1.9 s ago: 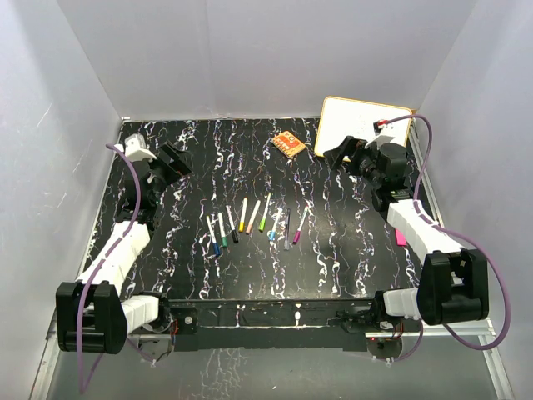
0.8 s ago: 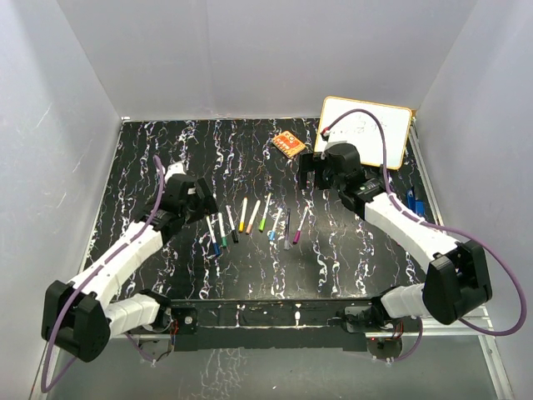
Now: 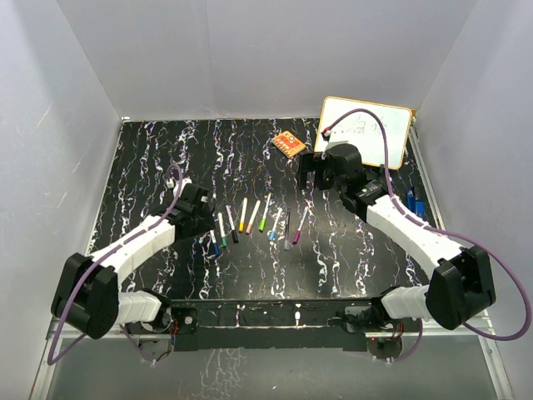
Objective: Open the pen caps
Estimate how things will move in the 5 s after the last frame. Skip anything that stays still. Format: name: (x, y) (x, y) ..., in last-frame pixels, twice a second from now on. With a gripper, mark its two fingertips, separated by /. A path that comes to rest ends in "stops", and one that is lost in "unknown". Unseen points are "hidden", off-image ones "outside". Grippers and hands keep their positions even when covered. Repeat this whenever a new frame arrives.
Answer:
slim white pen body: (212, 233) (212, 233) (211, 233) (221, 213) (231, 193) (242, 176) (258, 176) (267, 174) (268, 180) stops
blue pen cap: (216, 248) (216, 248) (215, 249) (225, 232) (234, 214) (245, 198) (261, 198) (269, 198) (271, 203) stops
robot's left gripper: (192, 231)/(208, 225) (197, 233)/(212, 228) (201, 232)/(210, 230) (205, 232)/(207, 232) (210, 202)/(211, 201) (242, 177)/(243, 177) (259, 174)/(260, 174) (267, 174)/(268, 174) (269, 178)/(270, 178) stops
robot's right gripper: (296, 175)/(325, 171) (296, 179)/(326, 175) (297, 182)/(327, 178) (298, 183)/(328, 179) (295, 188)/(323, 183) (278, 198)/(296, 192) (269, 202)/(283, 195) (263, 206)/(274, 201) (263, 201)/(268, 198) stops

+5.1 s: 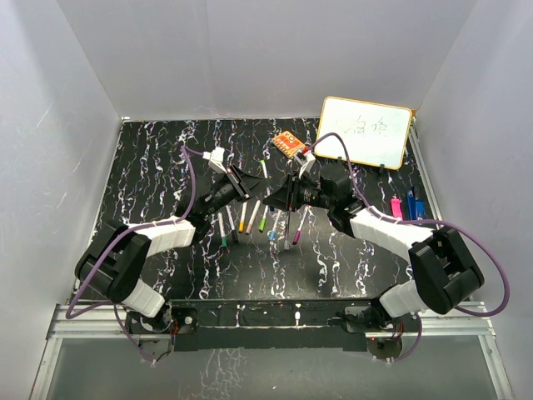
slim white pen body: (266, 182) (266, 182) (265, 182) (264, 182) (263, 182) (262, 181) (263, 178) (265, 173) (268, 169) (245, 142) (213, 108)
blue pen cap: (272, 204) (271, 204) (270, 204) (269, 204) (269, 203) (269, 202) (270, 200) (271, 195) (273, 191) (275, 210) (276, 237)
robot's left gripper: (270, 181)/(272, 180) (271, 181)/(271, 181) (269, 181)/(270, 181) (268, 180)/(269, 179) (266, 179)/(267, 179) (265, 177)/(266, 177) (264, 172)/(265, 172) (267, 167)/(268, 167) (269, 164)/(270, 163) (270, 161)/(271, 160) (214, 103)/(215, 102)
robot's right gripper: (263, 200)/(265, 199) (261, 201)/(266, 199) (261, 202)/(267, 200) (263, 200)/(266, 199) (264, 200)/(266, 199) (264, 199)/(266, 198) (264, 195)/(266, 194) (267, 191)/(269, 190) (268, 188)/(271, 187) (270, 186)/(272, 185) (270, 234)/(272, 234)

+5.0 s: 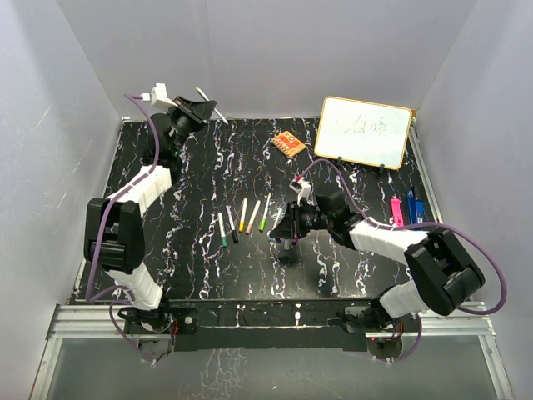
slim white pen body: (212, 106) (215, 139) (217, 172) (212, 190) (207, 184) (207, 186) (207, 190) (210, 191) stops
blue pen cap: (277, 238) (277, 219) (279, 203) (281, 200) (282, 200) (282, 200) (283, 201) (283, 201) (290, 182) (307, 181) (309, 183)
robot's left gripper: (215, 103)/(216, 102) (222, 132)/(223, 131) (217, 173)/(219, 172) (211, 188)/(213, 188) (207, 181)/(209, 181) (207, 183)/(209, 182) (208, 189)/(210, 188) (207, 189)/(211, 188) (205, 185)/(211, 183) (195, 168)/(205, 164) (196, 176)/(208, 171)
robot's right gripper: (271, 234)/(272, 234) (268, 210)/(270, 210) (273, 193)/(276, 192) (275, 193)/(278, 192) (277, 194)/(280, 193) (278, 193)/(281, 193) (279, 194)/(282, 193) (279, 194)/(282, 193) (285, 177)/(288, 176) (307, 175)/(311, 175) (310, 181)/(313, 181)

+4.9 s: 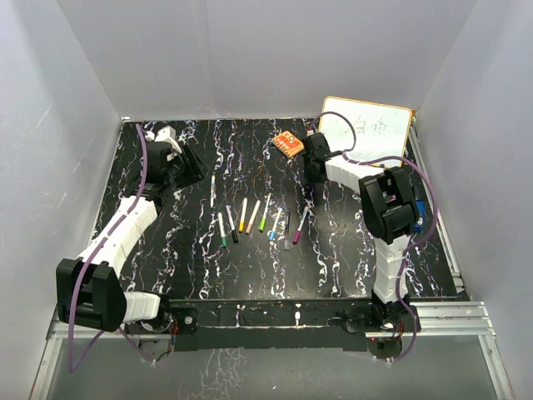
thick white marker body: (222, 228) (222, 228) (222, 228) (222, 228) (222, 228) (222, 228) (222, 228) (218, 229) (230, 217) (248, 197) (262, 182)
green marker cap: (224, 242) (224, 242) (224, 242) (224, 242) (224, 242) (224, 242) (224, 242) (219, 243) (231, 232) (251, 214) (265, 200)
robot's left gripper: (197, 173)/(208, 168) (196, 179)/(209, 173) (195, 180)/(208, 174) (202, 205)/(216, 200) (205, 223)/(221, 219) (209, 226)/(225, 223) (212, 226)/(226, 224) (217, 225)/(219, 224) (222, 191)/(223, 191) (250, 185)/(251, 185) (262, 176)/(263, 175)
robot's right gripper: (310, 181)/(313, 181) (311, 181)/(316, 181) (308, 180)/(316, 180) (304, 173)/(319, 173) (304, 155)/(321, 155) (309, 164)/(327, 163) (309, 168)/(327, 168) (310, 172)/(326, 171) (296, 191)/(308, 190) (274, 201)/(281, 198) (264, 208)/(271, 206)

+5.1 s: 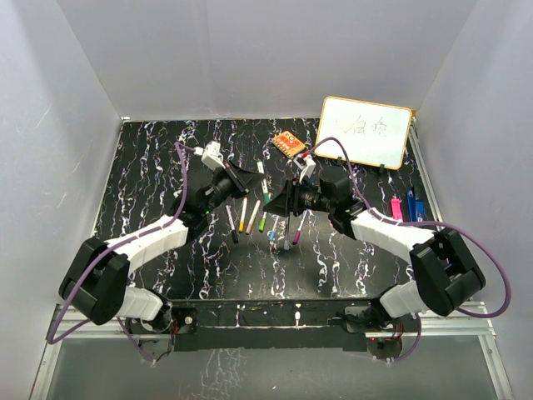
thick white marker body: (263, 181) (265, 183) (265, 183) (264, 184) (264, 186) (264, 187) (264, 185) (265, 172) (250, 151) (231, 136) (241, 169)
green marker cap: (266, 199) (268, 201) (268, 201) (268, 202) (268, 203) (268, 204) (268, 203) (269, 189) (256, 169) (241, 154) (248, 187)
robot's left gripper: (263, 175)/(264, 175) (265, 178)/(265, 177) (264, 178)/(265, 177) (262, 179)/(268, 176) (265, 182)/(270, 180) (267, 179)/(270, 178) (267, 178)/(268, 177) (265, 161)/(266, 160) (231, 113)/(232, 112) (232, 126)/(233, 125) (245, 164)/(246, 163)
robot's right gripper: (263, 207)/(270, 205) (263, 202)/(267, 201) (263, 201)/(265, 200) (263, 201)/(265, 201) (263, 204)/(266, 204) (263, 205)/(265, 205) (264, 207)/(266, 206) (265, 192)/(268, 191) (264, 226)/(265, 226) (259, 218)/(267, 214) (252, 207)/(263, 201)

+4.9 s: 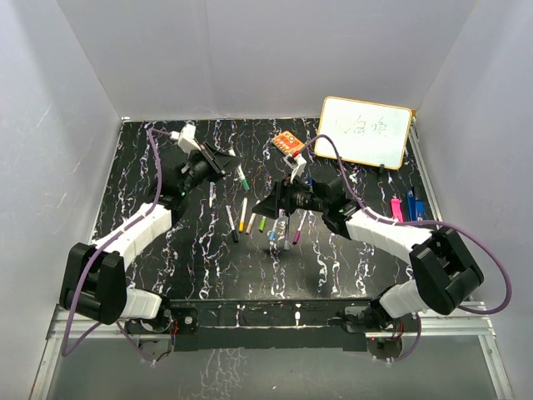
thick white marker body: (238, 167) (258, 181) (260, 182) (261, 179) (263, 177) (223, 141) (222, 162) (215, 170) (210, 175) (217, 184) (221, 188)
green marker cap: (246, 185) (264, 198) (265, 199) (266, 197) (269, 194) (269, 215) (283, 189) (297, 186) (302, 188) stops
robot's left gripper: (241, 160)/(243, 159) (262, 173)/(263, 173) (263, 173)/(264, 172) (261, 170)/(263, 170) (263, 167)/(264, 166) (226, 127)/(227, 126) (224, 159)/(226, 158) (217, 168)/(219, 168) (210, 173)/(212, 173) (217, 178)/(219, 178) (224, 183)/(226, 182)
robot's right gripper: (253, 208)/(263, 203) (252, 204)/(260, 200) (255, 201)/(257, 200) (255, 201)/(257, 200) (258, 196)/(261, 195) (262, 222)/(264, 221) (278, 187)/(281, 186) (293, 185)/(297, 185) (299, 188)/(302, 187) stops

